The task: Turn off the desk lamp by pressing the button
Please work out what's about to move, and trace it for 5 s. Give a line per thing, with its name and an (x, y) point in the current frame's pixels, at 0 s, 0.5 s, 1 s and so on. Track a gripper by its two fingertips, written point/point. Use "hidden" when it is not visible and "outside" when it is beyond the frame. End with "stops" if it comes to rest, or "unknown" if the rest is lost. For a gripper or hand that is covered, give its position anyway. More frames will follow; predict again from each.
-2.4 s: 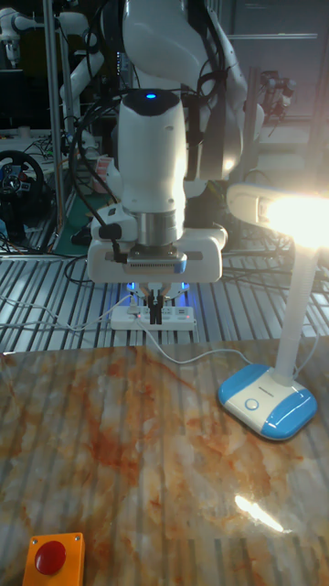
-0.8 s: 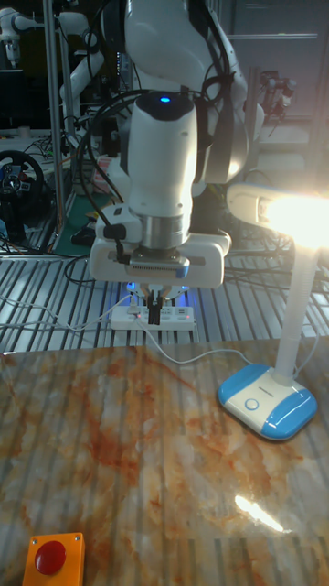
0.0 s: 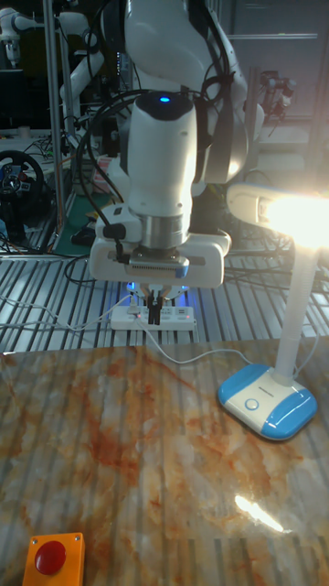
robot gripper: (151, 323)/(157, 324) (145, 328)/(151, 329) (139, 333)/(145, 333) (135, 335)/(142, 336) (132, 337)/(138, 338) (129, 339)/(135, 339) (128, 339)/(134, 340) (127, 340)/(133, 341) (126, 339)/(132, 341) (126, 340)/(132, 342) (129, 348)/(135, 349)

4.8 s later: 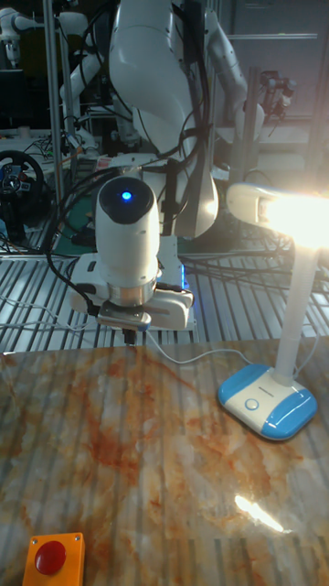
robot gripper: (127, 343)/(133, 344) (132, 356)/(138, 357) (138, 369)/(143, 370) (149, 372)/(155, 373) (162, 370)/(168, 371) (163, 369)/(169, 370) (165, 369)/(170, 370) (165, 368)/(170, 369) (163, 369)/(169, 370) (171, 370)/(176, 371) (180, 372)/(186, 372)

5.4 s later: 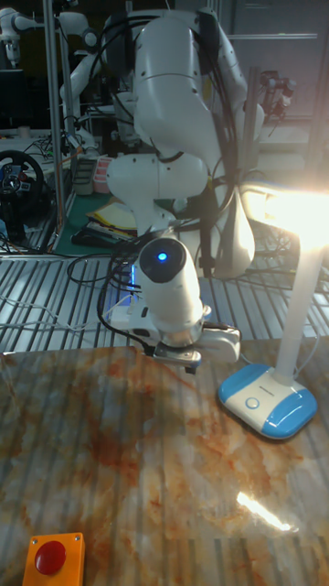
robot gripper: (188, 373)/(193, 373) (189, 373)/(195, 374) (200, 374)/(205, 375) (208, 375)/(214, 376) (209, 374)/(214, 374) (209, 372)/(215, 372) (209, 371)/(215, 371) (210, 371)/(216, 371) (213, 372)/(219, 372) (216, 373)/(222, 373) (218, 374)/(224, 374)

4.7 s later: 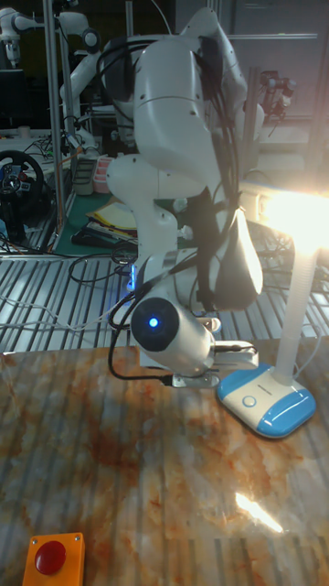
robot gripper: (217, 373)/(223, 373) (220, 375)/(225, 376) (218, 375)/(223, 376) (216, 374)/(221, 376) (216, 373)/(220, 376) (217, 373)/(221, 376) (218, 372)/(222, 375) (218, 371)/(223, 374) (222, 374)/(227, 377) (226, 376)/(231, 379) (229, 378)/(234, 382)

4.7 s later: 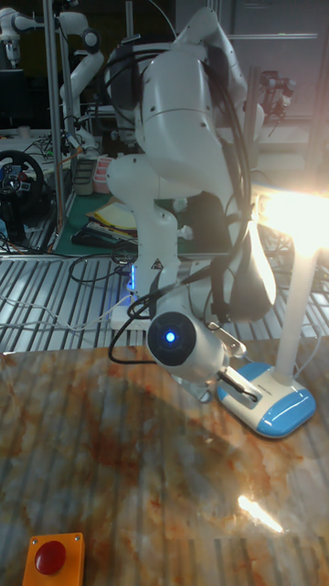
robot gripper: (228, 377)/(232, 380) (231, 380)/(235, 383) (234, 383)/(239, 387) (237, 387)/(242, 391) (240, 392)/(245, 395) (244, 394)/(249, 397) (248, 395)/(253, 399) (249, 396)/(253, 400) stops

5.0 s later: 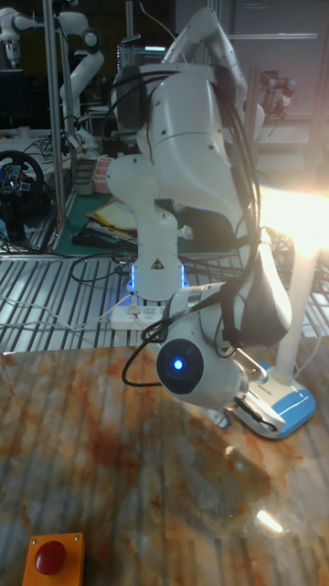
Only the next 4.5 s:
robot gripper: (248, 399)/(253, 402) (248, 400)/(252, 403) (247, 401)/(252, 404) (247, 401)/(251, 404) (246, 398)/(250, 401) (245, 395)/(249, 398) (241, 391)/(245, 394) (226, 384)/(231, 387) (217, 380)/(222, 383) (208, 378)/(213, 381)

